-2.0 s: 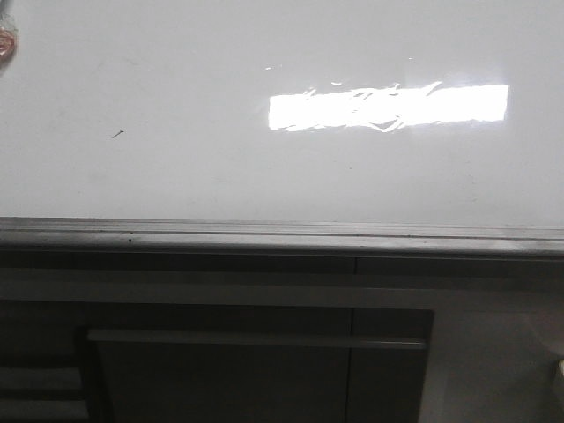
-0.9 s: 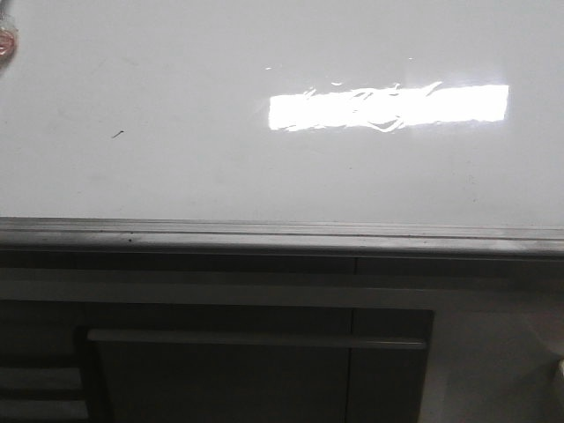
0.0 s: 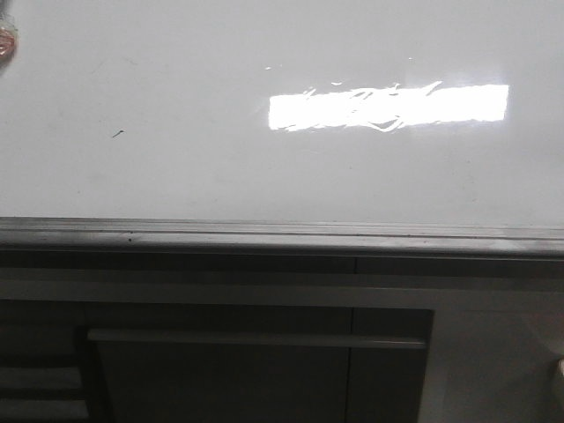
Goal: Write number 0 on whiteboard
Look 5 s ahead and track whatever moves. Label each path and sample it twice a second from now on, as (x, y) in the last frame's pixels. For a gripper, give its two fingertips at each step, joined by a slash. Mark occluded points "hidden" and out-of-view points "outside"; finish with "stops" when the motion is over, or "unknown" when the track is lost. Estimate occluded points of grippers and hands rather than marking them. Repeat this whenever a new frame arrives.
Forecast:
whiteboard marker with taped red magnet: (4, 35) (4, 35) (4, 35) (4, 35) (4, 35) (4, 35) (4, 34) (6, 32) hidden hidden (56, 2)

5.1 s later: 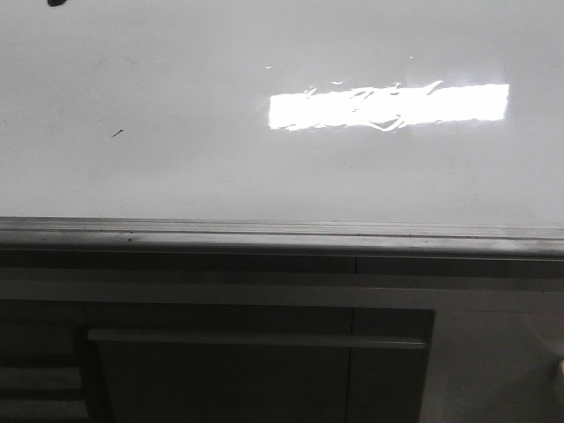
whiteboard marker with taped red magnet: (56, 2) (231, 49) (216, 18) (214, 19) (223, 16) (236, 11) stops
robot's left gripper: outside (142, 97)/(137, 108) (136, 51)/(131, 61) (133, 53)/(128, 63) (140, 51)/(135, 61) (154, 46)/(150, 55) stops

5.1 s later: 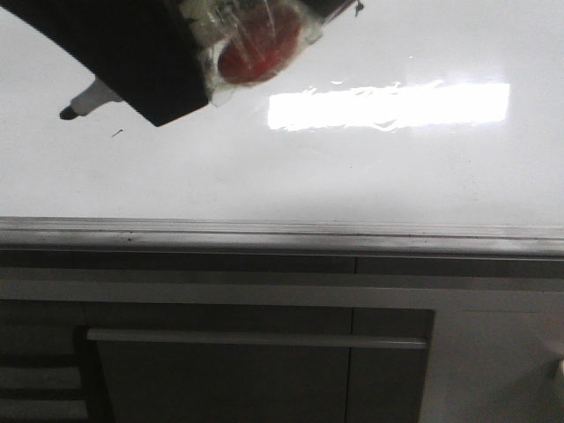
whiteboard marker with taped red magnet: (238, 12) (237, 13) (247, 11) (309, 6) (432, 3) (399, 20) (362, 36) (335, 78) (347, 75) (349, 45) (337, 52)
robot's left gripper: (154, 46)/(150, 56) (153, 47)/(149, 56) (160, 34)/(146, 68) outside outside outside outside stops
robot's right gripper: outside outside outside outside outside (431, 3)/(442, 13) (377, 14)/(388, 22) (346, 25)/(356, 33) (384, 80)/(393, 87) (371, 12)/(381, 19) (352, 5)/(362, 11)

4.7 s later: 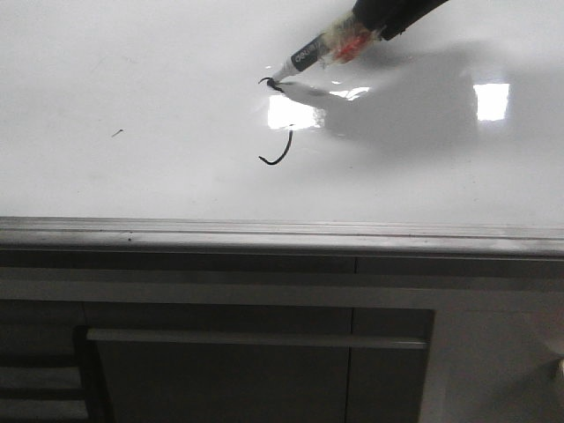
whiteboard marker with taped red magnet: (340, 36) (334, 62) (334, 72) (372, 25) (449, 4) hidden hidden hidden hidden hidden hidden
robot's right gripper: (361, 4)/(371, 11) (350, 6)/(360, 13) (358, 71)/(367, 78) outside outside outside outside outside outside outside outside

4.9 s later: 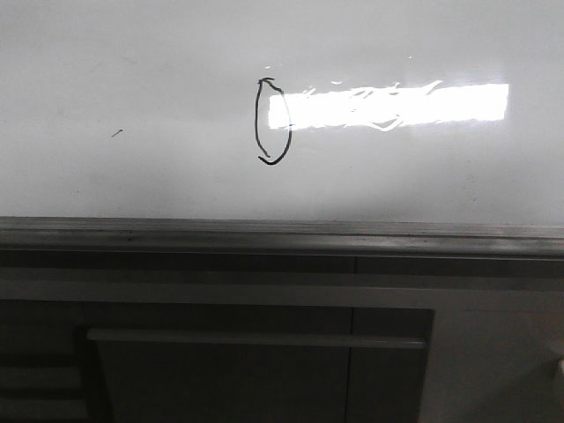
whiteboard marker with taped red magnet: hidden hidden (12, 7) (40, 41) (42, 44) (48, 53) stops
robot's left gripper: outside outside outside (4, 63)/(13, 68) (5, 63)/(14, 69) outside/(22, 78) outside outside stops

